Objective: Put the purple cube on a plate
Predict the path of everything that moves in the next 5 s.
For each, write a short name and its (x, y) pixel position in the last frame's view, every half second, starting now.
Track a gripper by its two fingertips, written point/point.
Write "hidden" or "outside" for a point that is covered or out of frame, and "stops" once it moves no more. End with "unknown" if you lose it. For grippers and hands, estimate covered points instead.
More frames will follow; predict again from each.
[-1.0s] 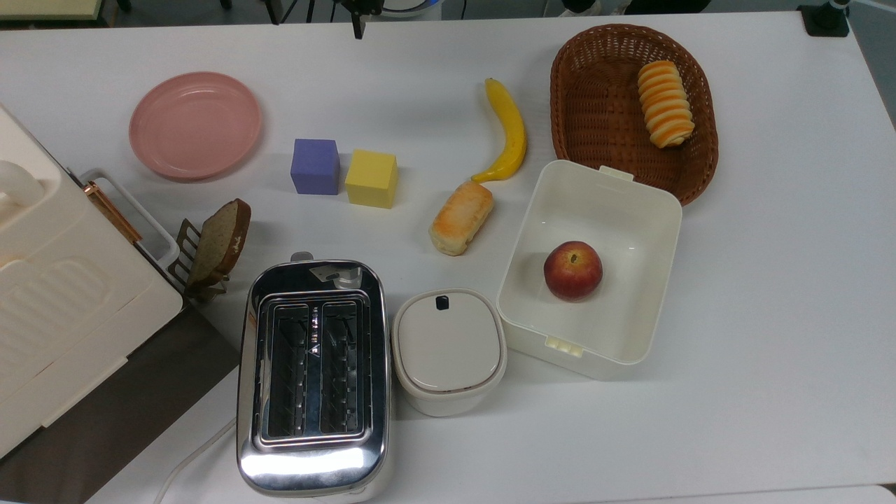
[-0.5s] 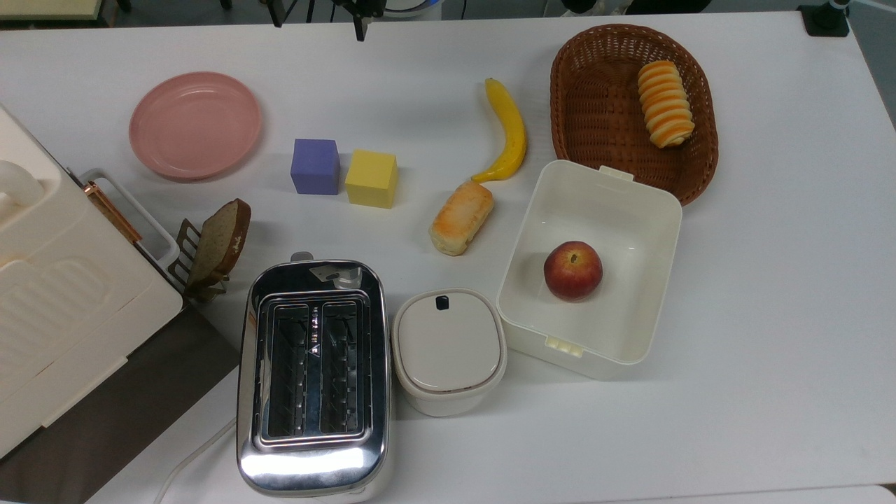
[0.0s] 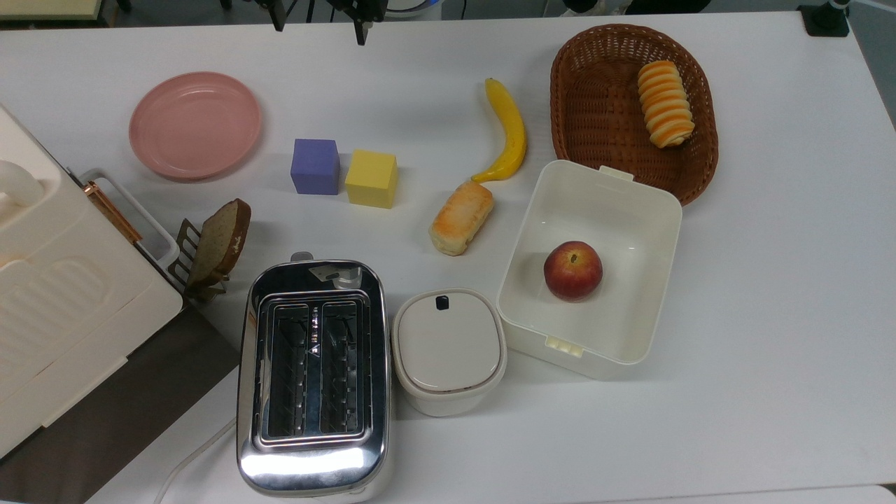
purple cube: (315, 167) (315, 167) (315, 167) (315, 167) (315, 167) (311, 171) (303, 165) (262, 135) (211, 127) (196, 127) (196, 126)
gripper: (283, 25)/(358, 36) (285, 29)/(360, 41) (274, 40)/(345, 51) (243, 91)/(308, 105) (259, 120)/(320, 131) (279, 164)/(337, 172) (289, 175)/(327, 181) (241, 133)/(279, 140) (183, 126)/(218, 135) (166, 121)/(222, 133) (188, 86)/(252, 97)

